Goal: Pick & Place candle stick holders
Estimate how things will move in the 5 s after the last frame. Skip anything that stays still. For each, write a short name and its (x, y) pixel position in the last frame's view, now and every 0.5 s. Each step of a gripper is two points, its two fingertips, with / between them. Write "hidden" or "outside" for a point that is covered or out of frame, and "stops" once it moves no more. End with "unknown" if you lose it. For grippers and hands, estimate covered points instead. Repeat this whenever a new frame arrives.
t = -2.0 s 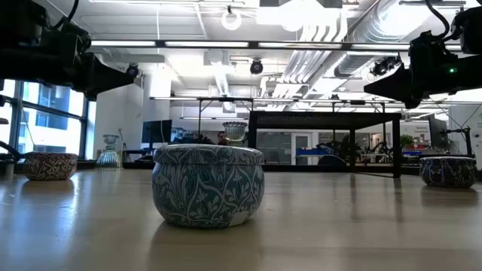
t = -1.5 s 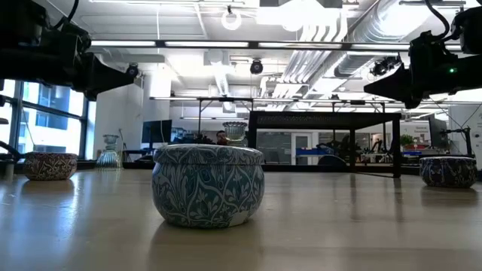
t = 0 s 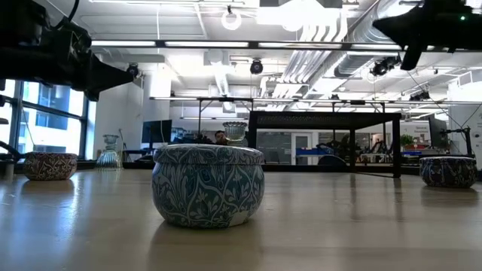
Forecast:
dark floral-patterned tin: (448, 172) (448, 172) (448, 172) (448, 172) (448, 172) (448, 172) (448, 172) (426, 145) (370, 83) (342, 84) (345, 109)
robot's right gripper: (371, 25)/(371, 25) (350, 69)/(350, 69) (407, 98)/(407, 99) (427, 129)/(442, 134) (425, 132)/(436, 134) (442, 162)/(446, 160) (447, 180)/(450, 177) (435, 173)/(441, 174) (349, 49)/(363, 66) (330, 91)/(344, 94) (336, 115)/(350, 116)

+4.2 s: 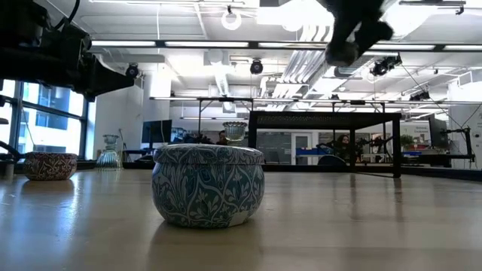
dark floral-patterned tin: (342, 53) (343, 98) (346, 113) (348, 114) stops
robot's right gripper: (331, 58)/(346, 66) (337, 104)/(351, 106) (339, 117)/(353, 118) (340, 117)/(354, 119) (341, 122)/(356, 123) (341, 120)/(357, 122) (341, 120)/(357, 122) (346, 121)/(363, 121) (343, 121)/(361, 122) (344, 107)/(363, 108) (350, 75)/(362, 79)

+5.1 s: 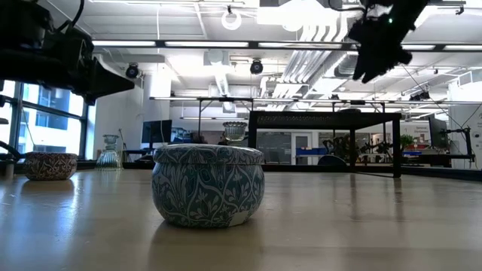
ribbed glass candlestick holder: (235, 148) (235, 148) (235, 148) (235, 148) (235, 148) (235, 148) (235, 148) (235, 148) (236, 148) (275, 80) (311, 75)
robot's left gripper: (133, 90)/(133, 90) (135, 99)/(135, 99) (138, 100)/(138, 100) (149, 101)/(149, 101) (167, 113)/(167, 113) (187, 95)/(187, 95) (176, 115)/(176, 115) (174, 119)/(174, 119) stops
robot's right gripper: (353, 81)/(361, 84) (360, 110)/(361, 110) (355, 111)/(355, 111) (342, 81)/(342, 81) (321, 58)/(321, 58) (305, 73)/(305, 74) (250, 87)/(260, 100) (224, 126)/(238, 128) (222, 137)/(231, 138) (253, 54)/(259, 64) (359, 59)/(367, 61)

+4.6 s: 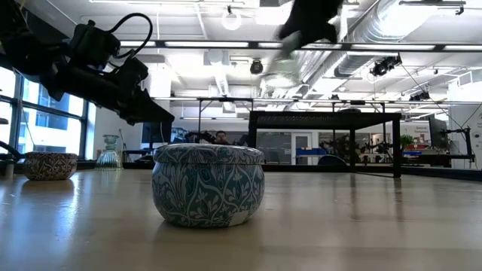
ribbed glass candlestick holder: (285, 63) (317, 78) (350, 92) (364, 98) stops
robot's left gripper: (174, 119)/(174, 119) (174, 118)/(174, 118) (174, 118)/(174, 118) (174, 118)/(174, 118) (174, 119)/(174, 119) (180, 119)/(180, 119) (179, 122)/(180, 121) (189, 142)/(200, 138) (186, 155)/(199, 155) (186, 164)/(197, 165) (186, 163)/(194, 163)
robot's right gripper: (278, 41)/(284, 51) (362, 70)/(370, 71) (355, 88)/(363, 90) (354, 90)/(361, 91) (354, 90)/(364, 92) (347, 56)/(358, 59) (335, 54)/(336, 56) (334, 52)/(334, 52) stops

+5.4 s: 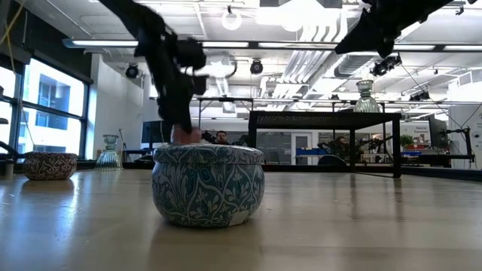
pink patterned tin: (186, 135) (225, 147) (264, 159) (287, 166) stops
robot's left gripper: (184, 137)/(188, 132) (251, 135)/(257, 124) (277, 169)/(290, 169) (279, 171)/(292, 169) (270, 136)/(274, 126) (220, 113)/(218, 99) (203, 101)/(203, 100) (188, 109)/(188, 109) (185, 119)/(185, 119) (178, 133)/(178, 133) (177, 135)/(177, 135)
robot's right gripper: (334, 51)/(334, 51) (344, 34)/(344, 34) (348, 27)/(348, 27) (348, 27)/(348, 27) (348, 27)/(348, 28) (335, 55)/(335, 55) (358, 38)/(358, 38) (335, 74)/(335, 74) (304, 112)/(307, 118) (275, 139)/(288, 147) (270, 164)/(284, 161)

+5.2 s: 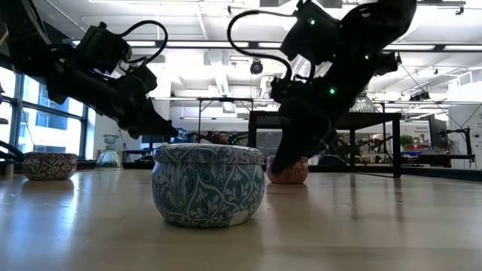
pink patterned tin: (287, 169) (287, 142) (287, 51) (312, 82) (316, 93) (319, 104) (322, 113) stops
robot's left gripper: (177, 135)/(177, 135) (175, 137)/(175, 137) (177, 133)/(177, 133) (180, 128)/(180, 128) stops
robot's right gripper: (270, 174)/(283, 171) (270, 153)/(280, 156) (274, 38)/(289, 47) (300, 90)/(316, 93) (305, 107)/(321, 110) (307, 112)/(322, 113) (311, 119)/(326, 118) (312, 119)/(327, 119) (311, 119)/(328, 119) (306, 105)/(322, 105) (327, 68)/(330, 68)

